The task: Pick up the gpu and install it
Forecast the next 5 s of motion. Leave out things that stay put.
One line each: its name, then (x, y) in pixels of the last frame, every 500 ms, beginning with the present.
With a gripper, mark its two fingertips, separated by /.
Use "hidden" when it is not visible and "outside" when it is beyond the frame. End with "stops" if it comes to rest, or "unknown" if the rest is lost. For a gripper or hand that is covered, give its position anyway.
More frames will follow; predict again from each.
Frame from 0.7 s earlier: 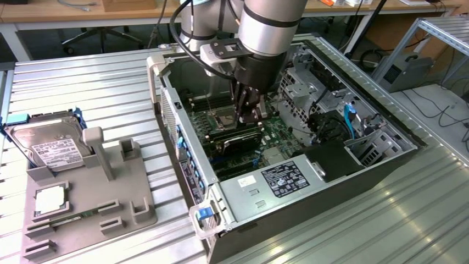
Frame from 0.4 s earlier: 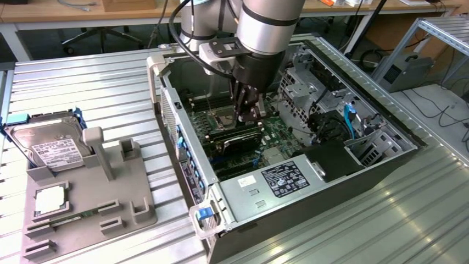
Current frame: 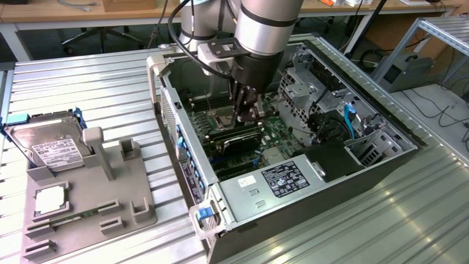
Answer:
black robot gripper: (240, 123)/(238, 120) (238, 126)/(236, 123) (236, 130)/(235, 127) (235, 134)/(234, 132) (235, 137)/(234, 134) stops

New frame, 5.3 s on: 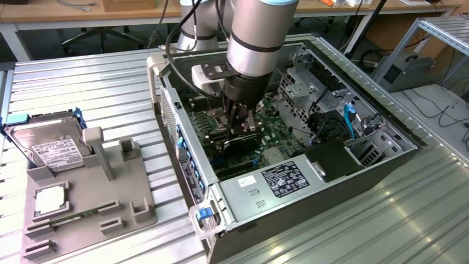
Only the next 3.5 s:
black robot gripper: (232, 137)/(232, 134) (233, 133)/(233, 130) (234, 129)/(234, 126) (235, 125)/(235, 122) (237, 124)/(236, 121) (238, 122)/(237, 119) (240, 120)/(239, 117) (241, 119)/(240, 116)

